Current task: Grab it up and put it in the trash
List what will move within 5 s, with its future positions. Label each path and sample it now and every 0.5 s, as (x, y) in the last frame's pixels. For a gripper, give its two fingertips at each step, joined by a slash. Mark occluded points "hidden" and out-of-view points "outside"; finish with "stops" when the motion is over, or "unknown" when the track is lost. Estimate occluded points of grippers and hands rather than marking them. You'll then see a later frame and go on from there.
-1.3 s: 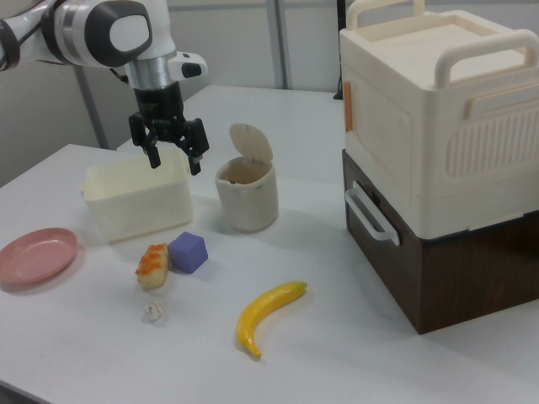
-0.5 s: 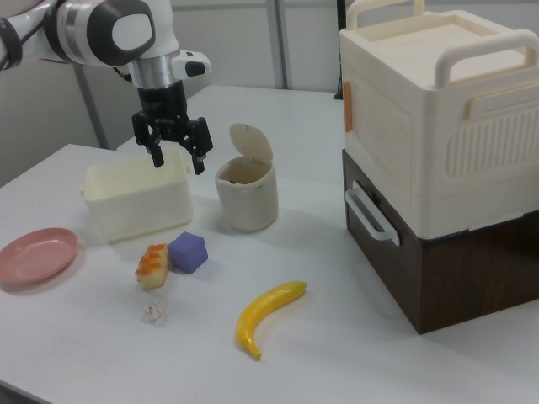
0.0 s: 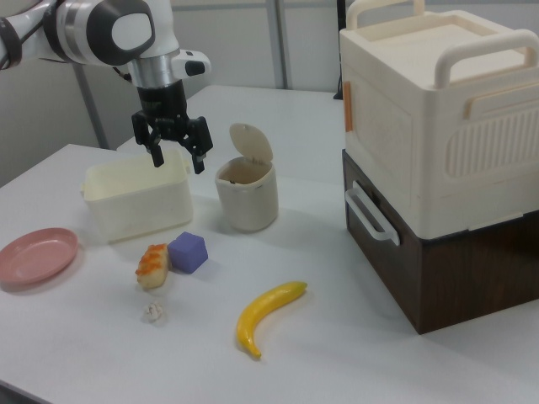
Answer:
crumpled white paper ball: (153, 312) (153, 312) (153, 312) (153, 312) (153, 312) (153, 312) (153, 312) (153, 312) (153, 312) (154, 312) (163, 299)
gripper: (200, 172)/(163, 167) (200, 172)/(163, 167) (200, 172)/(163, 167) (202, 173)/(165, 167) (201, 172)/(164, 167) (201, 173)/(164, 167) (201, 177)/(165, 171) (175, 218)/(139, 214) (178, 266)/(144, 264) (174, 305)/(144, 305) (163, 313)/(152, 314)

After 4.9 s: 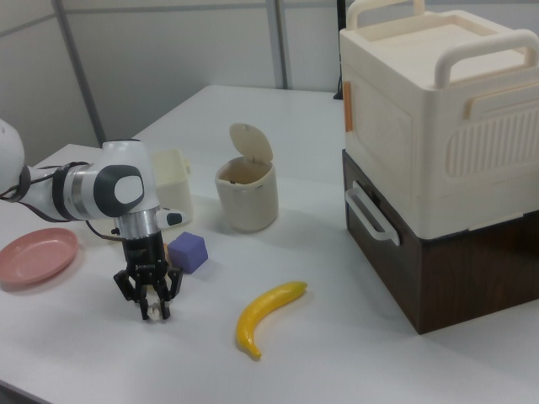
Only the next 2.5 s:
crumpled white paper ball: (154, 312) (186, 265) (217, 217) (245, 175) hidden hidden
gripper: (169, 318)/(148, 319) (165, 259)/(158, 260) (220, 167)/(213, 168) (255, 167)/(237, 163) (235, 163)/(207, 155) (206, 163)/(174, 156)

